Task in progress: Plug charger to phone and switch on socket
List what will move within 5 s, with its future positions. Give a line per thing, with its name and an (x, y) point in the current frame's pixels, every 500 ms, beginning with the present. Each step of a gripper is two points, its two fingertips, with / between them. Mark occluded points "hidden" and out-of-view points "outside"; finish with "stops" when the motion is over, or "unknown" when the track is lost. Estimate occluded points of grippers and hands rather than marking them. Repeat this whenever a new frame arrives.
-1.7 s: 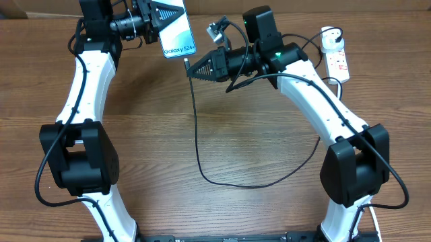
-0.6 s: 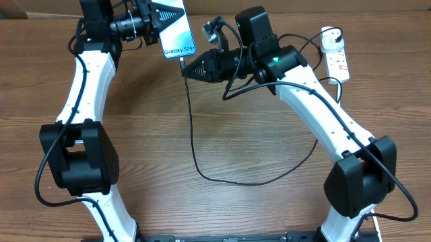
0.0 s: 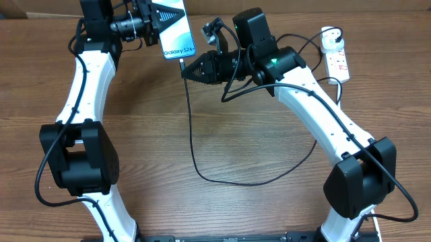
Galaxy smartphone: (174, 28) (173, 28) (173, 29) (173, 29) (172, 29) (171, 28) (171, 28) (173, 38) (175, 50) (184, 69) (183, 79)
black charger cable plug: (182, 65) (182, 65) (182, 66) (182, 66) (181, 65) (179, 64) (179, 63) (180, 72) (181, 84) (186, 101) (183, 110)
robot's left gripper: (182, 15)/(182, 15) (183, 16)/(183, 16) (183, 17)/(183, 16) (183, 17)/(183, 17) (183, 17)/(183, 17) (182, 17)/(182, 17) (181, 16)/(181, 16) (186, 18)/(186, 18) (186, 38)/(186, 38) (192, 62)/(192, 62) (191, 80)/(192, 80)
robot's right gripper: (186, 74)/(186, 74) (185, 74)/(185, 74) (185, 75)/(185, 75) (185, 74)/(185, 74) (185, 74)/(185, 74) (184, 72)/(184, 72) (183, 70)/(183, 70) (182, 68)/(191, 69) (209, 63)/(223, 67) (234, 61)/(252, 65) (238, 63)/(257, 67)

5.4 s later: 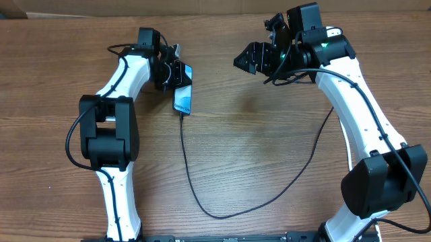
Galaxy smartphone: (182, 88) (182, 90) (188, 92) (193, 93) stops
black charger cable plug: (181, 116) (182, 118) (187, 120) (191, 120) stops
robot's left gripper: (189, 82)/(189, 82) (185, 84)/(189, 83) (183, 87)/(190, 85) (180, 88)/(188, 86) (165, 77)/(172, 75) (137, 26)/(152, 24) (87, 16)/(124, 4) (90, 19)/(126, 7) stops
robot's right gripper: (237, 64)/(257, 68) (238, 65)/(258, 69) (238, 65)/(258, 69) (238, 65)/(258, 69) (239, 65)/(258, 69) (275, 57)/(297, 63) (348, 45)/(374, 58) (347, 44)/(374, 61) (347, 49)/(371, 68) (346, 51)/(368, 70) (346, 52)/(367, 72)

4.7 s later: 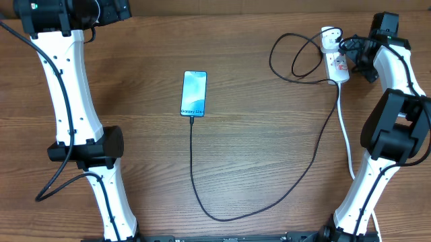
robot's right gripper: (347, 51)/(368, 70) (345, 54)/(366, 73) (344, 53)/(365, 72) (343, 53)/(364, 72) (340, 55)/(361, 73) (348, 55)/(372, 74) (366, 32)/(392, 53) (350, 49)/(372, 68) (346, 51)/(368, 70) (345, 52)/(366, 71) (344, 54)/(365, 73)

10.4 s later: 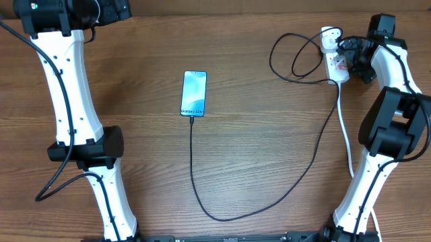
robot's left gripper: (90, 19)/(126, 7) (90, 19)/(126, 7) (90, 19)/(126, 7) (90, 19)/(126, 7) (90, 19)/(126, 7) (90, 19)/(126, 7) (90, 19)/(126, 7) (90, 19)/(126, 7) (90, 19)/(126, 7) (89, 19)/(126, 7) (59, 21)/(106, 12)
robot's right gripper: (341, 53)/(361, 73) (336, 59)/(357, 78) (377, 28)/(411, 49) (363, 75)/(407, 91) (365, 70)/(412, 82) (353, 85)/(401, 88) (324, 121)/(364, 121) (308, 135)/(343, 133) stops

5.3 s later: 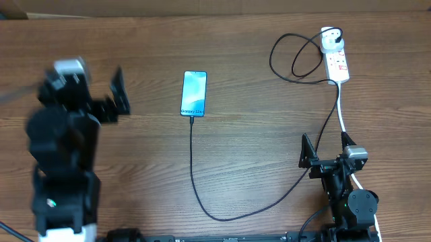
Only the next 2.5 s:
robot's left gripper: (72, 80)/(119, 77) (101, 128)/(141, 129) (109, 137)/(147, 141) stops

